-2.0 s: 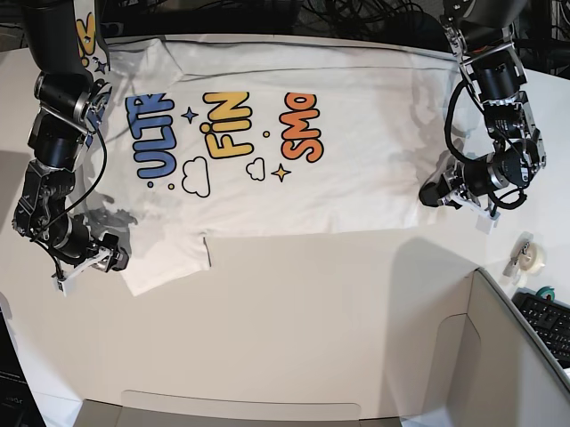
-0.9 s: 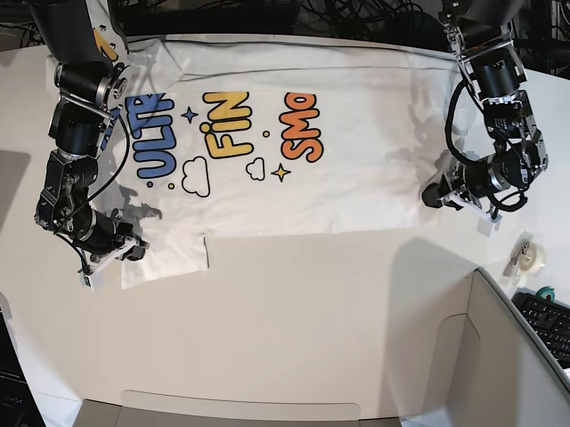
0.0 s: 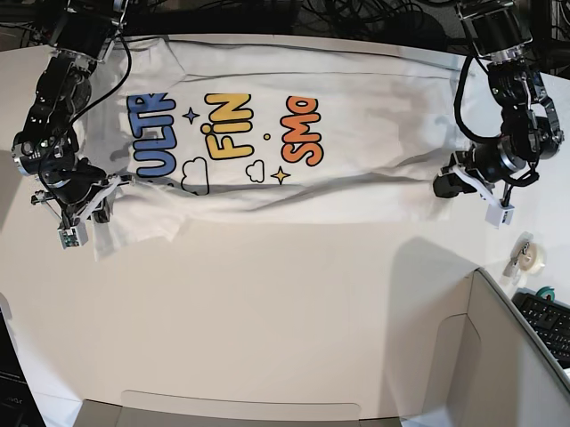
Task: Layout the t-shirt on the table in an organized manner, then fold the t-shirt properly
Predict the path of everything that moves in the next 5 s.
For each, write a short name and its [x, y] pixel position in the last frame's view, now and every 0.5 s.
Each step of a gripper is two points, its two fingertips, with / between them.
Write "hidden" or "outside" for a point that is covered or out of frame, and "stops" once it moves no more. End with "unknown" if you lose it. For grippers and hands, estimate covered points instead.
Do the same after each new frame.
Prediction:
white printed t-shirt: [265, 137] [265, 118] [264, 110] [264, 110] [263, 109] [262, 108] [261, 107] [260, 107] stops
robot's left gripper: [437, 190]/[436, 190] [439, 172]/[438, 172] [446, 158]/[445, 158] [447, 155]/[445, 155] [447, 158]/[446, 158] [451, 145]/[442, 145] [459, 156]/[447, 157] [426, 167]/[416, 167] [428, 168]/[427, 168] [432, 139]/[431, 138] [430, 119]/[429, 119]
robot's right gripper: [107, 206]/[106, 206] [110, 156]/[109, 156] [105, 143]/[104, 143] [105, 147]/[104, 147] stops

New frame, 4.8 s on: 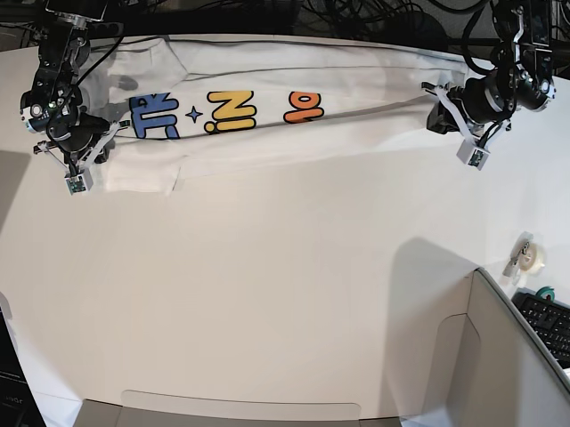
robot's left gripper: [430, 125]/[430, 125] [436, 118]/[424, 113] [457, 122]/[442, 117] [458, 118]/[443, 113] [475, 131]/[460, 127] [506, 135]/[491, 135] [502, 132]/[487, 132] [502, 132]/[487, 132] [477, 129]/[462, 128] [476, 129]/[462, 129] [469, 125]/[454, 125]
robot's right gripper: [104, 148]/[103, 148] [104, 148]/[104, 148] [103, 148]/[102, 148] [102, 147]/[87, 151] [58, 155]/[42, 157] [81, 147]/[65, 149] [100, 160]/[85, 160] [97, 155]/[96, 155] [116, 139]/[115, 139] [144, 97]/[144, 98] [112, 119]/[111, 120]

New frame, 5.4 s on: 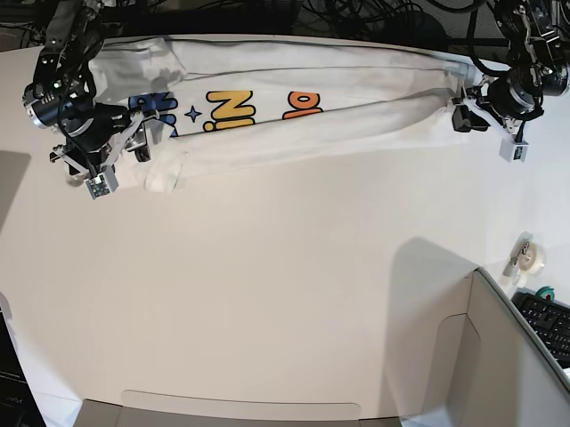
white printed t-shirt: [253, 105] [253, 105] [253, 105] [253, 105] [253, 103] [253, 103] [253, 103] [253, 103] [252, 103] [242, 105] [216, 108]
robot's left gripper: [467, 125]/[452, 125] [463, 124]/[449, 124] [463, 125]/[449, 124] [463, 124]/[449, 124] [463, 124]/[448, 124] [465, 125]/[451, 125] [501, 115]/[485, 119] [476, 107]/[468, 115] [453, 106]/[443, 112] [438, 102]/[436, 103] [363, 111]/[360, 110]
robot's right gripper: [144, 151]/[115, 160] [150, 166]/[124, 173] [153, 164]/[134, 169] [147, 151]/[145, 152] [173, 111]/[171, 112] [176, 95]/[151, 112] [167, 112]/[137, 130] [144, 124]/[113, 139] [149, 122]/[118, 135] [149, 122]/[118, 136] [121, 135]/[89, 144]

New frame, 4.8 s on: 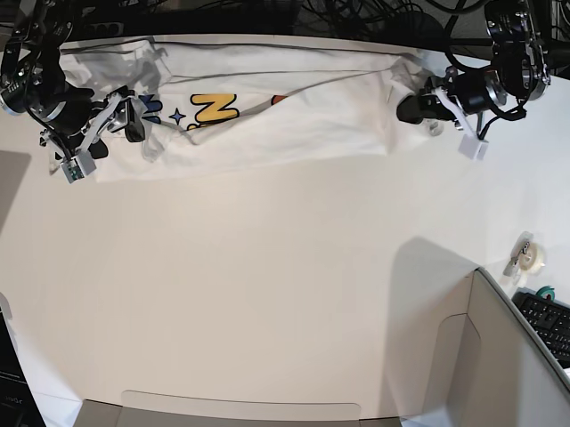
white printed t-shirt: [235, 107] [188, 109] [179, 109] [173, 109] [170, 109] [167, 109] [167, 109] [167, 109] [169, 109] [178, 107] [191, 106]
robot's left gripper: [403, 116]/[401, 116] [288, 103]/[286, 101] [240, 132]/[238, 130] [203, 124]/[201, 122] [174, 118]/[172, 115] [177, 134]/[166, 122] [180, 135]/[164, 120] [211, 141]/[195, 127] [211, 142]/[194, 129] [219, 139]/[205, 128] [274, 117]/[273, 117]
robot's right gripper: [141, 128]/[110, 141] [51, 127]/[21, 125] [33, 103]/[6, 98] [38, 101]/[11, 96] [45, 98]/[19, 92] [46, 97]/[19, 91] [44, 101]/[17, 95] [60, 111]/[37, 107] [107, 127]/[86, 125] [117, 117]/[115, 117] [133, 127]/[129, 129]

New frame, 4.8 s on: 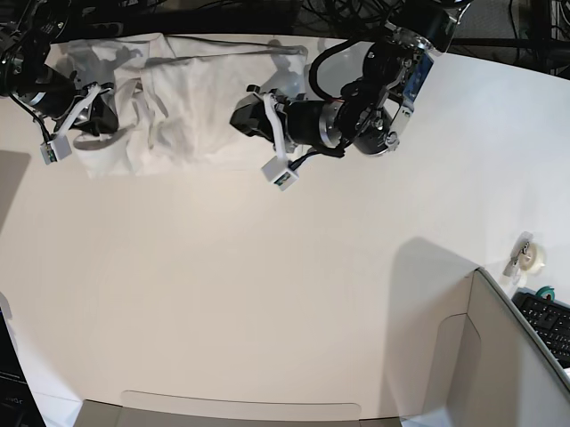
white printed t-shirt: [185, 105] [201, 108] [216, 110] [231, 113] [247, 115] [254, 117] stops
robot's left gripper: [239, 121]/[237, 119] [279, 117]/[278, 117] [257, 106]/[256, 106] [265, 123]/[252, 117] [344, 162]/[332, 162] [368, 172]/[355, 172] [368, 173]/[355, 173] [368, 173]/[356, 174] [367, 166]/[355, 166] [371, 128]/[370, 128] [347, 111]/[346, 111]
robot's right gripper: [118, 122]/[115, 123] [206, 126]/[202, 128] [242, 128]/[238, 130] [251, 127]/[248, 128] [262, 129]/[259, 131] [287, 112]/[273, 125] [303, 118]/[279, 143] [310, 150]/[288, 175] [150, 163]/[149, 163] [188, 154]/[188, 154] [228, 162]/[227, 162]

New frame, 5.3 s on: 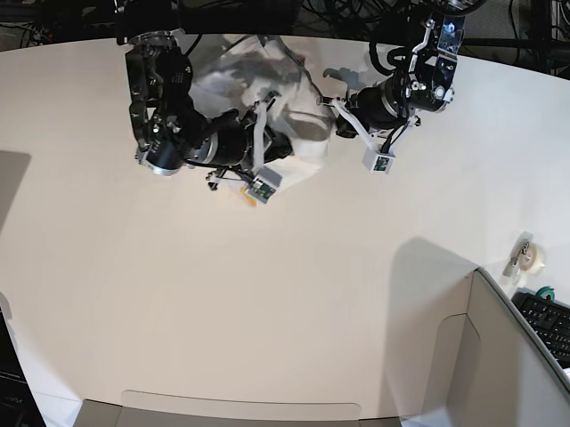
white printed t-shirt: [258, 114] [262, 110] [257, 110] [263, 110] [265, 110] [265, 111] [258, 112] [261, 123] [272, 150] [278, 178] [280, 189]
robot's left gripper: [344, 116]/[343, 116] [374, 135]/[373, 135] [313, 119]/[312, 118] [338, 172]/[337, 172] [293, 138]/[292, 137] [258, 68]/[257, 67] [269, 59]/[268, 59] [297, 76]/[297, 76] [339, 148]/[339, 148] [342, 170]/[342, 170] [334, 170]/[334, 170]
robot's right gripper: [290, 135]/[290, 135] [262, 178]/[262, 178] [260, 209]/[260, 209] [279, 197]/[279, 197] [280, 192]/[280, 192] [280, 190]/[280, 190] [274, 187]/[274, 187] [223, 175]/[223, 175] [179, 143]/[179, 143] [177, 129]/[177, 129] [184, 163]/[184, 163]

